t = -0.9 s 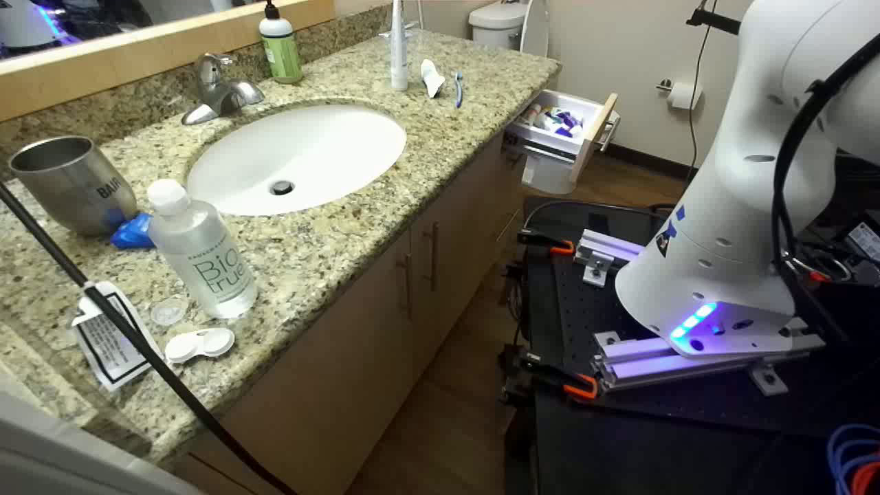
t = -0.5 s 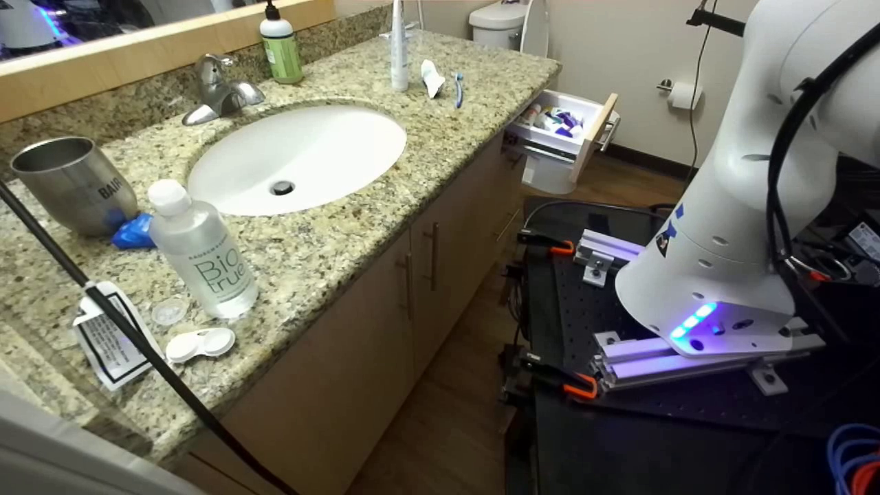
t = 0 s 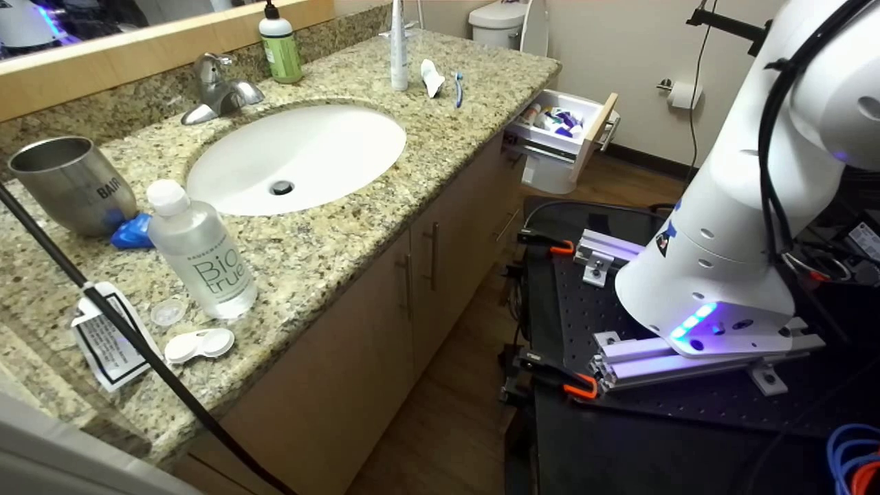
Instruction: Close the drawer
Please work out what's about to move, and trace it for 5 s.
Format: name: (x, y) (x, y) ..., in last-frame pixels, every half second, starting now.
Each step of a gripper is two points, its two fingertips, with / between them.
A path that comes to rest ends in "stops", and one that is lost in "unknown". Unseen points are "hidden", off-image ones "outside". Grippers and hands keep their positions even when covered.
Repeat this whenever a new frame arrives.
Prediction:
wood-fronted white drawer: (567, 128) (567, 128) (567, 128) (567, 128) (567, 128) (567, 128) (567, 128) (564, 128) (553, 125) (539, 123) (523, 121)
gripper: outside outside (537, 11)/(504, 11) (604, 35)/(569, 43) (601, 36)/(565, 45) (627, 65)/(592, 77) (656, 87)/(621, 104) (652, 91)/(617, 107) (636, 104)/(602, 112) (605, 107)/(574, 107) (575, 119)/(547, 111)

